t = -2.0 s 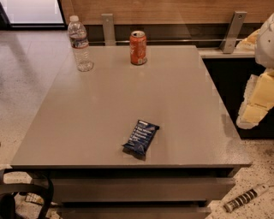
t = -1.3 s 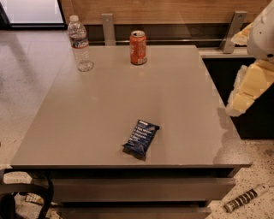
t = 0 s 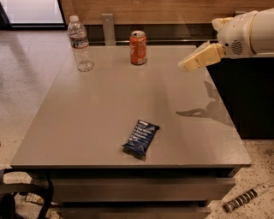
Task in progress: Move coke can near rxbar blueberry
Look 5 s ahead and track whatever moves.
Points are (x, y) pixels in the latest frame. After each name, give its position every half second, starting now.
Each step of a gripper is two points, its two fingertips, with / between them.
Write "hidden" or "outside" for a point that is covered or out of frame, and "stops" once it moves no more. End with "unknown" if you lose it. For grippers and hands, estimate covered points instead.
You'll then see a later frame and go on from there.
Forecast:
robot gripper: (180, 67)/(213, 22) (182, 54)/(218, 11) (177, 47)/(215, 9) (169, 45)/(206, 13) (161, 47)/(195, 20) (152, 49)/(183, 26) (142, 51)/(170, 30) (136, 51)/(163, 30) (132, 52)/(158, 33) (128, 50)/(151, 33) (129, 46)/(140, 37)

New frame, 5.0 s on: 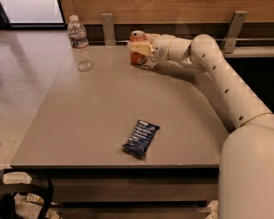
red coke can: (138, 48) (137, 48) (135, 48) (139, 44) (142, 39) (155, 31) (168, 27) (181, 37) (187, 51) (184, 68) (174, 86)
robot gripper: (129, 46)/(140, 37) (128, 45)/(138, 37) (127, 45)/(137, 38) (130, 41)/(140, 33) (134, 36)/(143, 29) (146, 28)/(156, 19) (157, 24)/(169, 14) (169, 34)/(181, 23) (174, 49)/(187, 37) (172, 66)/(186, 53) (162, 85)/(176, 71)

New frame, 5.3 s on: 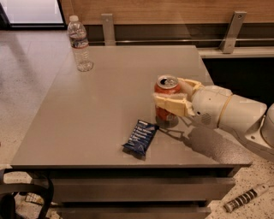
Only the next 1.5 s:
red coke can: (167, 98) (169, 103) (171, 108) (172, 111)
robot gripper: (155, 98)/(170, 83) (156, 103)/(171, 88) (158, 108)/(173, 92) (159, 112)/(174, 95)

